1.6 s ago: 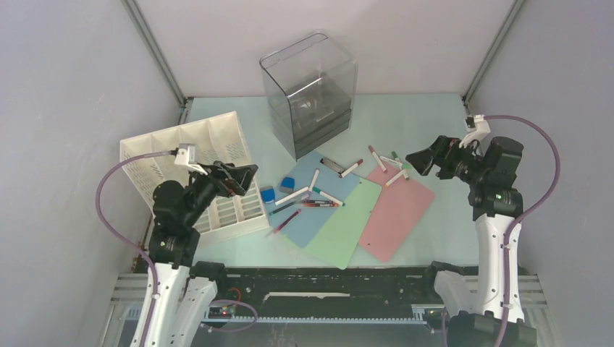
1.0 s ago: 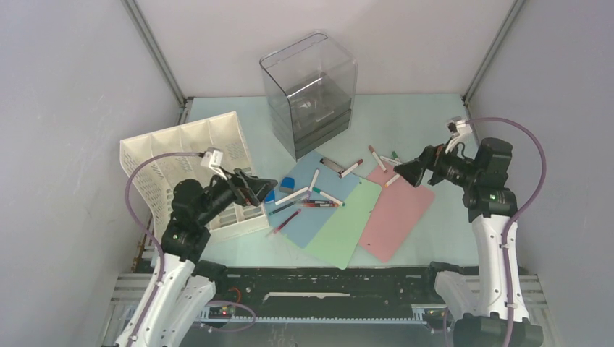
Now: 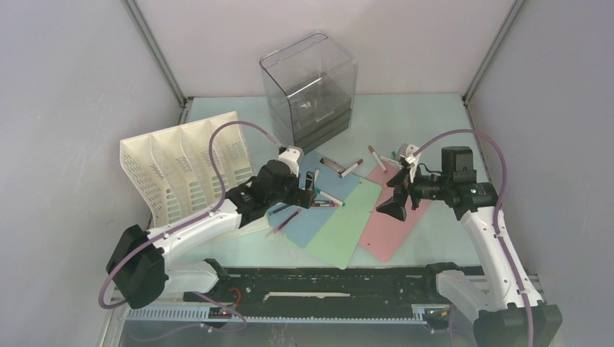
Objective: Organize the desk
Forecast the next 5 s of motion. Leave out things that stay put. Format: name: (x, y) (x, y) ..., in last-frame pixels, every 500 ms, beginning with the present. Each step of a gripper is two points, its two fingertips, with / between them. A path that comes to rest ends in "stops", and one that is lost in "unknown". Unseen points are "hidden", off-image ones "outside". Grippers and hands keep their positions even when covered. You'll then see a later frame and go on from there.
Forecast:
robot's left gripper: (291, 186)/(315, 194) (294, 187)/(318, 196) (297, 180)/(322, 187) (283, 146)/(304, 144) (265, 140)/(286, 135) (260, 144)/(280, 138) (264, 144)/(283, 139) (268, 144)/(286, 139) (267, 146)/(285, 141) (270, 146)/(287, 142) (278, 143)/(294, 140)
robot's right gripper: (376, 208)/(386, 185) (373, 211)/(382, 188) (370, 210)/(380, 187) (373, 175)/(386, 165) (346, 144)/(356, 139) (328, 134)/(337, 136) (323, 122)/(327, 127) (324, 112)/(327, 117) (324, 113)/(327, 118) (326, 113)/(326, 113) (335, 110)/(335, 110)

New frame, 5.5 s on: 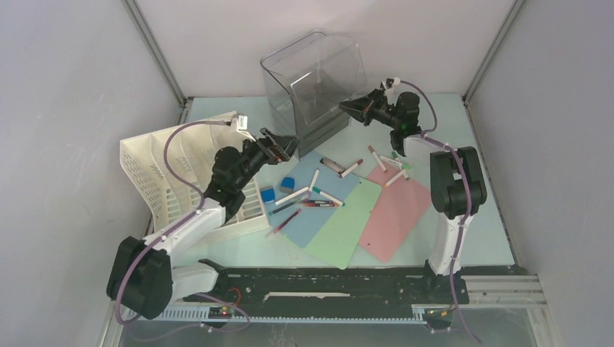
robot's left gripper: (286, 139)/(302, 136) (297, 119)/(311, 115) (308, 106)/(316, 101) (316, 98)/(316, 98) (311, 98)/(311, 98) (302, 98)/(302, 98) (300, 95)/(300, 95) stops
robot's right gripper: (340, 104)/(340, 104) (341, 99)/(341, 99) (341, 98)/(341, 98) (342, 95)/(342, 95) (364, 104)/(362, 106) (352, 127)/(359, 119) (314, 195)/(313, 172) (290, 194)/(297, 172) (280, 187)/(290, 167) (279, 189)/(290, 170) (281, 192)/(290, 175)

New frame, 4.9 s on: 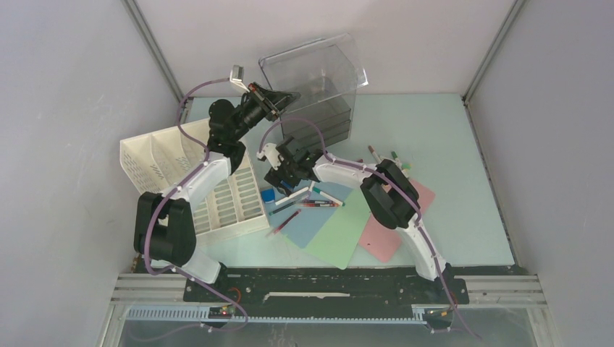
blue and grey eraser: (287, 185) hidden hidden hidden hidden hidden hidden hidden (315, 184) stops
robot's left gripper: (298, 94)/(298, 94) (298, 93)/(298, 93) (298, 93)/(298, 93) (297, 91)/(297, 91) (296, 83)/(296, 83) (295, 79)/(295, 79) stops
robot's right gripper: (281, 191)/(290, 175) (281, 190)/(288, 178) (284, 189)/(291, 177) (290, 178)/(296, 164) (303, 156)/(309, 140) (304, 125)/(312, 110) (299, 121)/(309, 108) (301, 120)/(315, 104) (300, 125)/(316, 107) (299, 152)/(310, 129) (309, 182)/(312, 156)

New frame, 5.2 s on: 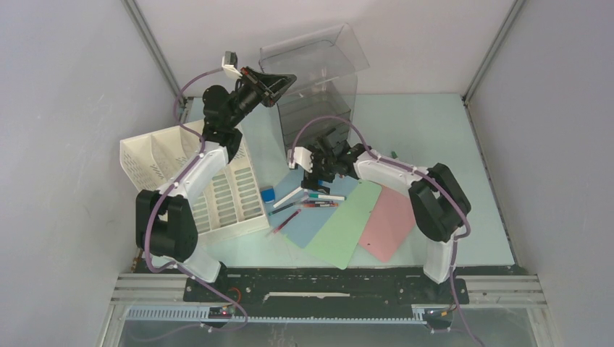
blue and grey eraser: (315, 184) (315, 184) (315, 184) (315, 184) hidden hidden hidden hidden hidden (308, 107) (315, 113)
robot's right gripper: (314, 188)/(316, 165) (314, 186)/(317, 164) (313, 189)/(317, 167) (313, 188)/(316, 171) (313, 186)/(316, 174) (314, 181)/(316, 168) (315, 158)/(318, 142) (308, 130)/(313, 115) (304, 113)/(310, 100) (304, 118)/(314, 98) (300, 123)/(312, 102)

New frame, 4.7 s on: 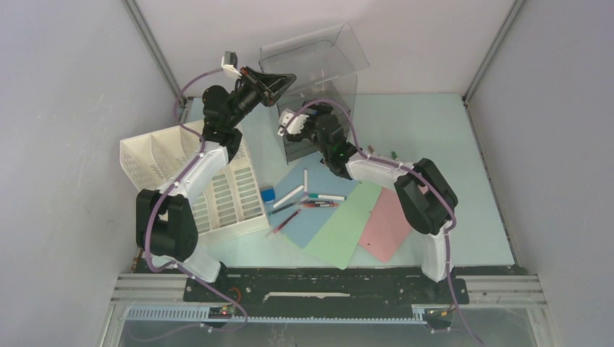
robot's left gripper: (294, 75)/(294, 75) (294, 75)/(294, 75) (294, 75)/(294, 75) (294, 75)/(294, 75) (294, 75)/(294, 75) (294, 75)/(294, 75) (294, 75)/(294, 75) (294, 75)/(294, 75) (293, 76)/(292, 70) (278, 97)/(286, 88) (253, 131)/(272, 127)
robot's right gripper: (303, 119)/(314, 98) (299, 124)/(311, 102) (305, 160)/(315, 134) (342, 166)/(351, 142) (371, 103)/(375, 100) (361, 73)/(359, 78) (357, 66)/(356, 71) stops

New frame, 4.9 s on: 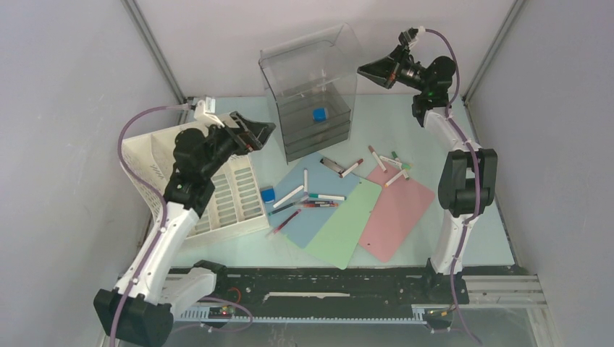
blue and grey eraser: (268, 196) (268, 196) (268, 196) hidden hidden hidden hidden hidden hidden hidden (299, 148)
robot's left gripper: (254, 129)/(273, 124) (263, 156)/(286, 156) (274, 176)/(291, 176) (270, 187)/(286, 186) (263, 195)/(280, 192) (260, 195)/(278, 191) (264, 195)/(277, 191) (268, 194)/(279, 191) (273, 190)/(284, 187) (286, 173)/(297, 173) (295, 141)/(306, 145)

